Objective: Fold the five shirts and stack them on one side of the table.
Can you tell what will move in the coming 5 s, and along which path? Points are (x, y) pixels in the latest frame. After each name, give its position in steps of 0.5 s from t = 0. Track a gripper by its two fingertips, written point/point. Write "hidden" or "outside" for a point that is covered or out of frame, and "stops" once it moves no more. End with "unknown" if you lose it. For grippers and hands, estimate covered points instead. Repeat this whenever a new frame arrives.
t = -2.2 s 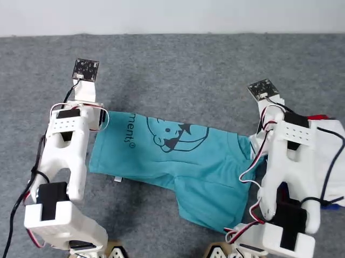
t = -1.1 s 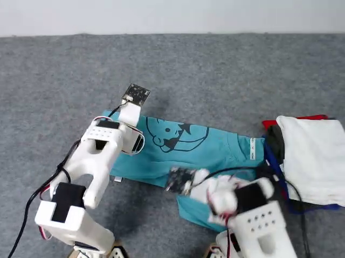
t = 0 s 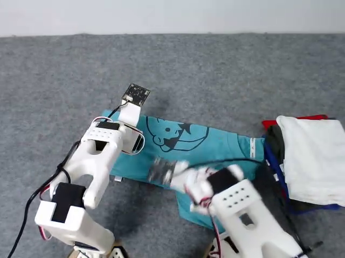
teal printed shirt: (182, 163) (182, 163) (182, 163) (182, 163) (182, 163) (182, 162) (183, 162) (183, 161) (184, 159) (184, 157) (185, 156)
left gripper: (133, 145)/(127, 143) (133, 145)/(127, 143) (119, 138)/(112, 136) (100, 130)/(94, 129) stops
right gripper: (210, 197)/(213, 191) (229, 167)/(234, 163) (242, 146)/(248, 143) (243, 137)/(249, 134) (243, 141)/(249, 139) (243, 139)/(248, 136) (243, 136)/(248, 134) (244, 133)/(248, 131) (244, 127)/(248, 125) (244, 122)/(248, 120) (245, 118)/(250, 116)

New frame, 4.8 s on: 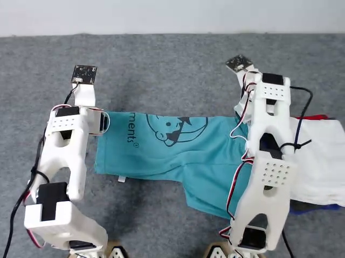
left gripper: (101, 131)/(94, 131) (102, 135)/(95, 135) (103, 141)/(97, 140) stops
right gripper: (244, 118)/(249, 116) (242, 127)/(248, 125) (244, 135)/(252, 131) (251, 131)/(258, 126) (226, 175)/(232, 167) (221, 198)/(226, 187) (220, 200)/(224, 191) (218, 192)/(221, 185) (216, 184)/(218, 180) (218, 165)/(221, 161) (220, 145)/(224, 142)

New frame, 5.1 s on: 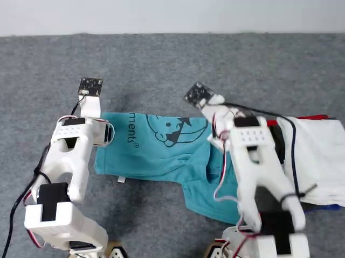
teal printed shirt: (184, 156) (184, 156) (184, 156) (184, 156) (184, 156) (184, 156) (185, 156) (187, 157) (196, 159) (188, 158) (187, 158)
left gripper: (103, 141)/(97, 140) (103, 141)/(97, 140) (103, 141)/(97, 140) (103, 141)/(97, 140) (103, 141)/(97, 140) (103, 141)/(97, 140) (107, 142)/(100, 141) (122, 145)/(116, 143) (153, 148)/(147, 145) (127, 142)/(121, 140) (118, 139)/(112, 138)
right gripper: (220, 141)/(224, 138) (217, 130)/(221, 126) (226, 132)/(231, 128) (218, 149)/(226, 143) (212, 157)/(220, 151) (211, 149)/(219, 143) (221, 146)/(228, 141) (237, 151)/(244, 146) (243, 163)/(250, 158) (244, 165)/(251, 160) (250, 165)/(256, 160)

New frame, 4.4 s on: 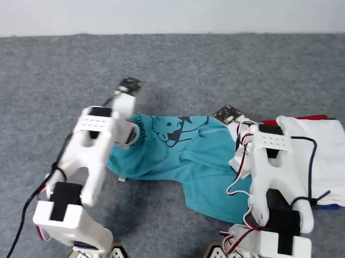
teal printed shirt: (189, 158) (187, 158) (186, 158) (185, 157) (184, 157) (182, 157) stops
left gripper: (129, 142)/(123, 140) (120, 140)/(114, 138) (111, 137)/(105, 136) (116, 138)/(110, 137) (123, 140)/(117, 139) (114, 134)/(108, 133) (112, 131)/(105, 130) (117, 134)/(110, 132) (121, 136)/(115, 134) (119, 138)/(112, 137) (105, 136)/(98, 134)
right gripper: (243, 164)/(250, 160) (248, 165)/(255, 160) (254, 165)/(261, 160) (257, 165)/(263, 160) (256, 165)/(262, 160) (256, 165)/(262, 160) (249, 160)/(256, 156) (239, 153)/(246, 149) (228, 145)/(235, 141) (226, 143)/(233, 139) (226, 143)/(233, 139)

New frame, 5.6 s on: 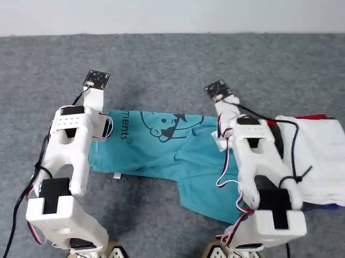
left gripper: (105, 136)/(99, 135) (105, 136)/(99, 135) (105, 136)/(99, 135) (105, 136)/(99, 135) (105, 136)/(99, 135) (105, 137)/(99, 135) (105, 137)/(99, 135) (103, 132)/(97, 132) (101, 126)/(95, 127) (102, 127)/(96, 128) (106, 118)/(99, 120)
right gripper: (225, 141)/(231, 138) (231, 138)/(237, 135) (231, 153)/(237, 150) (231, 156)/(237, 152) (231, 159)/(237, 155) (232, 161)/(237, 157) (234, 165)/(240, 161) (237, 172)/(243, 168) stops

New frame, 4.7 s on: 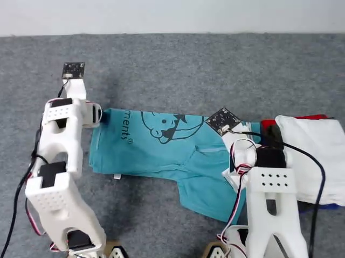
left gripper: (105, 121)/(99, 123) (106, 115)/(99, 118) (92, 115)/(83, 117) (97, 121)/(84, 122) (102, 127)/(85, 126) (105, 129)/(83, 127) (101, 122)/(79, 121) (114, 139)/(92, 135) (125, 146)/(105, 139) stops
right gripper: (237, 174)/(243, 169) (237, 174)/(243, 169) (237, 174)/(243, 169) (237, 174)/(243, 169) (237, 174)/(243, 169) (237, 175)/(242, 170) (236, 184)/(241, 178) (237, 201)/(239, 193) (236, 202)/(238, 194) (235, 195)/(236, 187) (234, 191)/(236, 183)

